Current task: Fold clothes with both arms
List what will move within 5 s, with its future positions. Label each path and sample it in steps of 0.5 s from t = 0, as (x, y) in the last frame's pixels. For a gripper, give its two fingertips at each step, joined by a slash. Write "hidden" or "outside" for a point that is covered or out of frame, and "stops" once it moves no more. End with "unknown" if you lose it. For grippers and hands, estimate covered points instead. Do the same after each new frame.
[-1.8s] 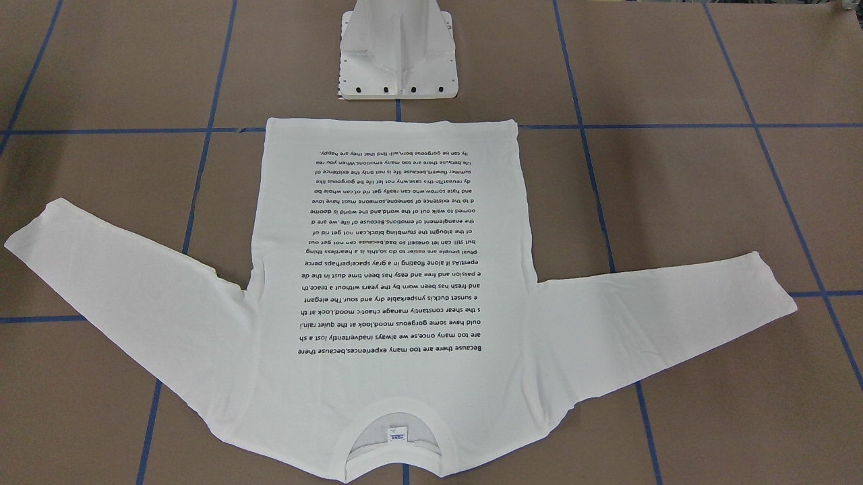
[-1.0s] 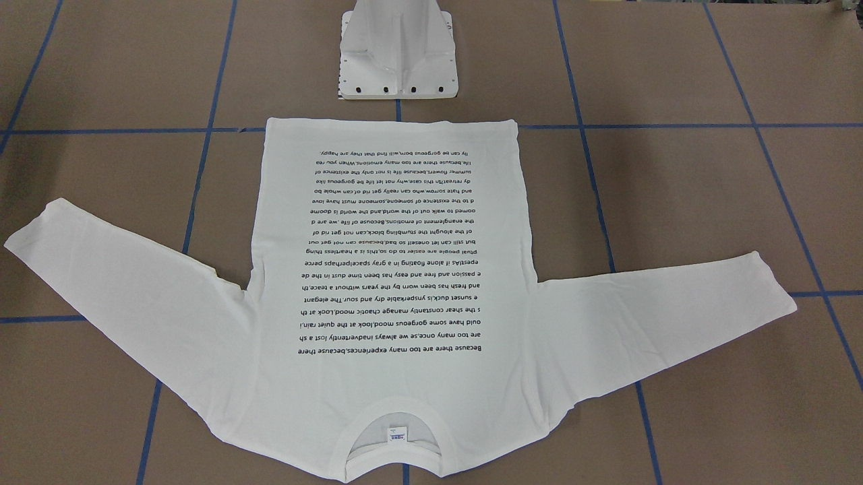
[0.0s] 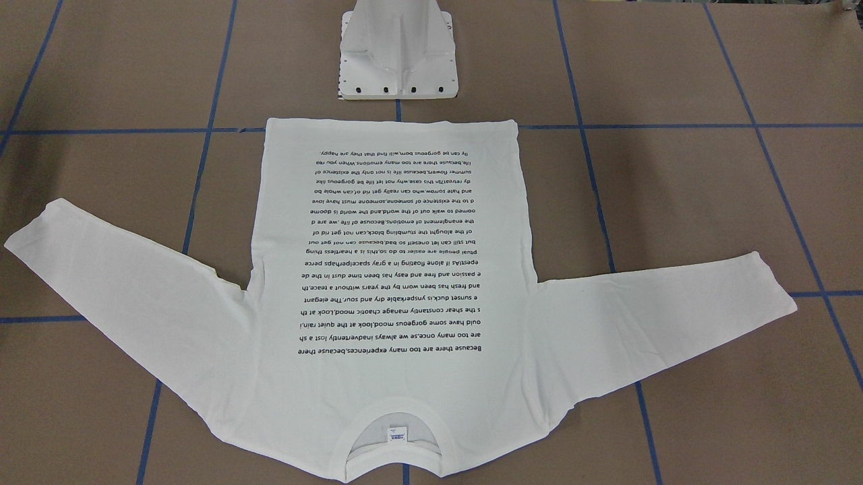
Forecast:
white long-sleeve printed shirt: (392, 302) (392, 302) (392, 302) (392, 302) (393, 302) (394, 302) (398, 302) (404, 303) (410, 304) (418, 304) (428, 303)
robot's right gripper: outside (9, 240)/outside (45, 237)/outside (42, 240)/outside (40, 247)/(13, 248) (44, 247)/(28, 248) (37, 245)/(36, 245) (33, 234)/(32, 234) (112, 262)/(111, 262) (249, 294)/(248, 294) (434, 268)/(433, 269)

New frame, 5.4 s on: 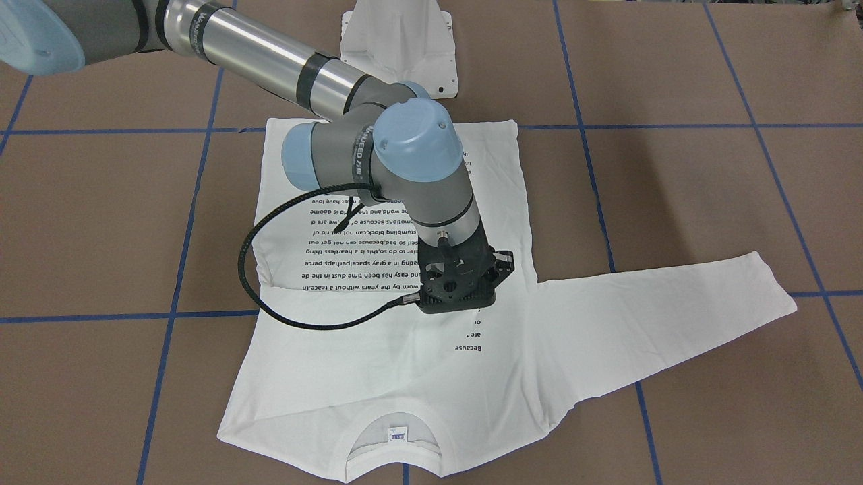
robot's left gripper: outside outside outside (858, 251)/(812, 245) (807, 265)/(761, 266) (812, 284)/(765, 283) (813, 289)/(766, 288) (811, 291)/(765, 290) (810, 293)/(764, 291) (808, 293)/(763, 290) (800, 295)/(764, 293)
robot's right gripper: (478, 297)/(477, 297) (524, 314)/(505, 319) (567, 298)/(509, 311) (456, 290)/(390, 289) (207, 295)/(137, 300) (104, 281)/(31, 290) (99, 265)/(28, 274) stops

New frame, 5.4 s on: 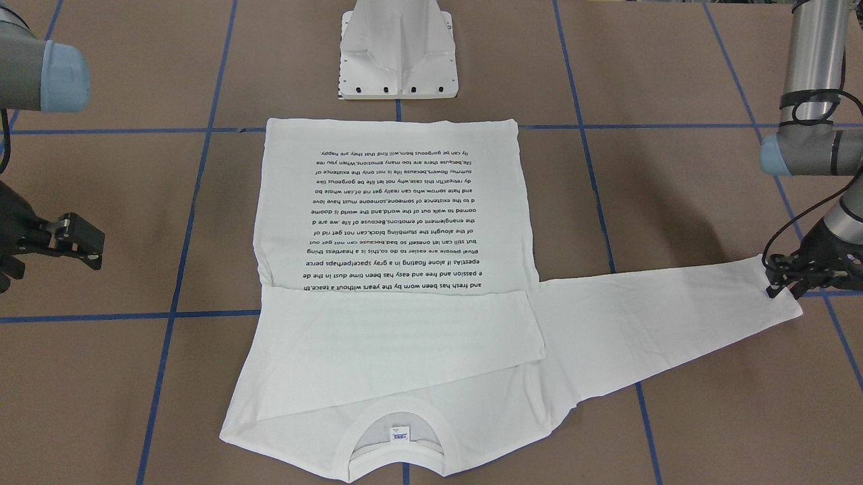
white long-sleeve printed shirt: (438, 302) (436, 302) (434, 303) (427, 303) (415, 302) (404, 300) (395, 298) stops
robot's left gripper: (794, 296)/(766, 294) (775, 297)/(768, 296) (746, 291)/(745, 291) (665, 307)/(664, 307) (527, 306)/(525, 306) (381, 258)/(379, 257) (332, 224)/(330, 224) (304, 253)/(303, 252) (277, 246)/(270, 245) (295, 238)/(246, 231) (327, 229)/(278, 222)
robot's right gripper: (97, 264)/(26, 273) (96, 265)/(25, 273) (92, 264)/(22, 272) (80, 258)/(11, 263) (69, 250)/(3, 257) (67, 249)/(3, 256) (67, 249)/(2, 256) (68, 250)/(3, 257) (71, 250)/(7, 256) (75, 248)/(11, 255) (141, 229)/(84, 232)

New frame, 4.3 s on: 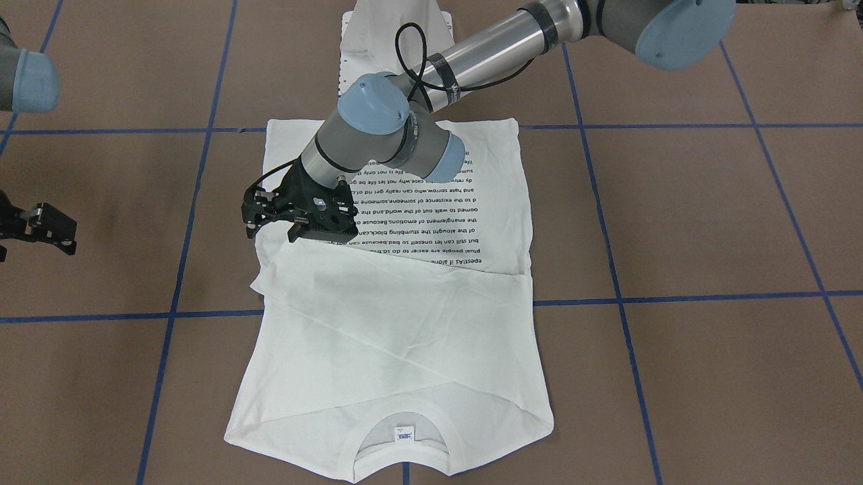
robot's left gripper: (285, 239)/(252, 235) (300, 236)/(250, 228) (393, 208)/(346, 199) (508, 172)/(464, 161) (554, 160)/(511, 150) (553, 163)/(510, 154) stops
robot's right gripper: (72, 249)/(8, 256) (100, 241)/(39, 246) (192, 199)/(139, 200) (270, 146)/(223, 145) (295, 124)/(252, 122) (293, 124)/(250, 122) (291, 131)/(252, 128) (290, 133)/(255, 130) (286, 132)/(260, 129) (277, 131)/(270, 130) (278, 124)/(277, 124)

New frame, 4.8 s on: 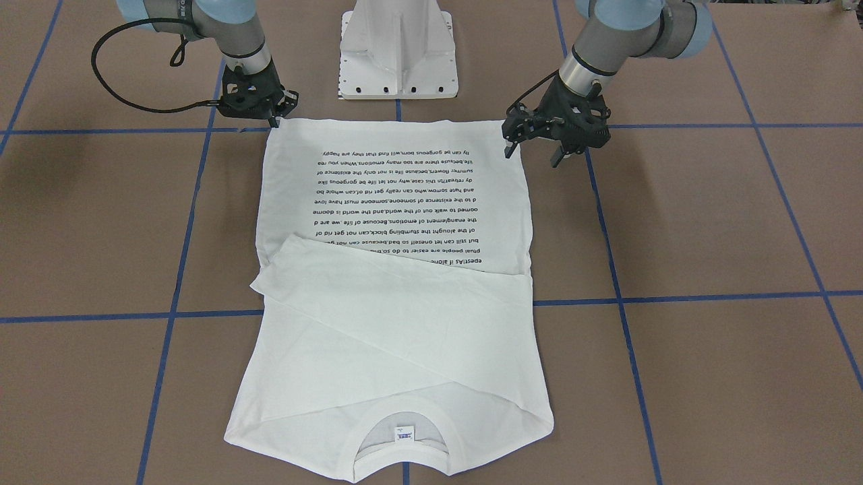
robot's left gripper: (550, 166)/(507, 157) (553, 164)/(510, 157) (554, 142)/(514, 141) (532, 120)/(496, 122) (534, 126)/(500, 129) (536, 131)/(502, 135) (531, 131)/(498, 135) (530, 133)/(498, 137) (518, 134)/(494, 137) (511, 133)/(489, 136) (518, 135)/(493, 139)

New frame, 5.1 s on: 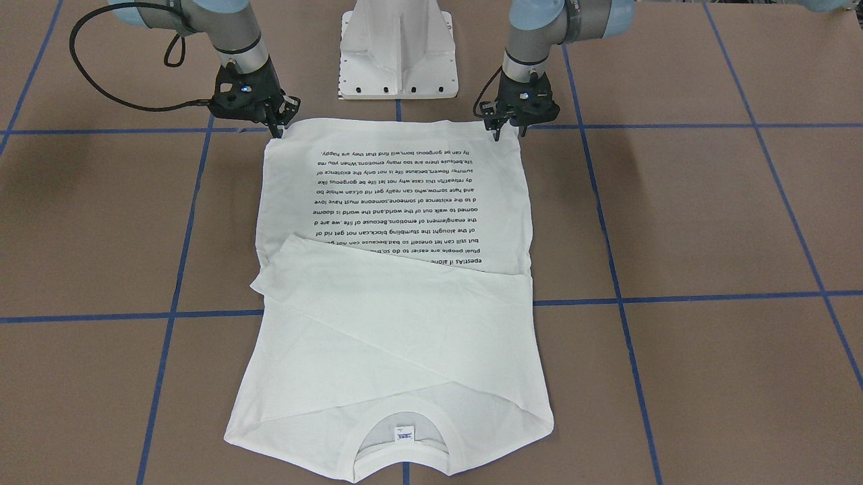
white long-sleeve printed shirt: (394, 298) (394, 298) (394, 298) (394, 298) (394, 297) (395, 296) (395, 293) (395, 292) (394, 291) (391, 275) (386, 243)
robot's left gripper: (520, 135)/(496, 139) (526, 135)/(502, 139) (524, 133)/(500, 137) (523, 134)/(501, 138) (514, 135)/(507, 136) (506, 129)/(503, 129) (497, 112)/(496, 112) (498, 104)/(496, 104) (493, 103)/(492, 103) (485, 84)/(484, 84) (482, 48)/(481, 48)
robot's right gripper: (280, 136)/(279, 136) (280, 136)/(279, 136) (279, 137)/(278, 137) (279, 138)/(278, 138) (278, 139)/(277, 139) (278, 139)/(277, 139) (282, 136)/(281, 136) (250, 134)/(249, 134) (233, 137)/(232, 137) (238, 115)/(238, 115) (238, 53)/(238, 53)

